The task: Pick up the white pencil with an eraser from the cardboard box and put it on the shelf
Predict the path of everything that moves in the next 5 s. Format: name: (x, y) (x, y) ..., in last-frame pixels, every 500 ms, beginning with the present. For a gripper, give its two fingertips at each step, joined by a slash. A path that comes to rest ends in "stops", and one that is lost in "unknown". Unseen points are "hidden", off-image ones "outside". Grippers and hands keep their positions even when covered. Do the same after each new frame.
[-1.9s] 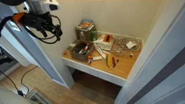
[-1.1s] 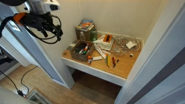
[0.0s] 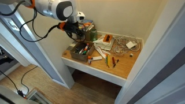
gripper: (81, 39)/(72, 37) (84, 40)/(75, 38) (84, 40)/(75, 38) (86, 40)/(79, 39) (87, 43)/(83, 42) (88, 46)/(85, 45) (89, 47)/(87, 46) (90, 48)/(88, 48) stops

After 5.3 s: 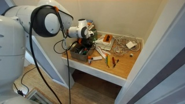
white pencil with eraser: (88, 50) (87, 49) (87, 47) (88, 44) (94, 45) (101, 49) (106, 54) (107, 55) (108, 56) (107, 57) (106, 58)
gripper: (89, 49)/(88, 49) (89, 49)/(89, 49) (88, 46)/(88, 46) (88, 43)/(87, 43) (94, 44)/(93, 44) (104, 47)/(103, 47) (109, 52)/(108, 52) (109, 53)/(108, 53) (110, 53)/(109, 54) (109, 54)/(108, 55) (106, 55)/(105, 55)

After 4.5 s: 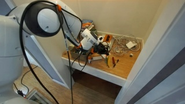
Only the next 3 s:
gripper: (108, 54)/(108, 55) (106, 55)/(105, 55) (105, 55)/(104, 55) (106, 53)/(102, 55) (106, 48)/(99, 50) (101, 45)/(94, 47) (97, 44)/(88, 45)

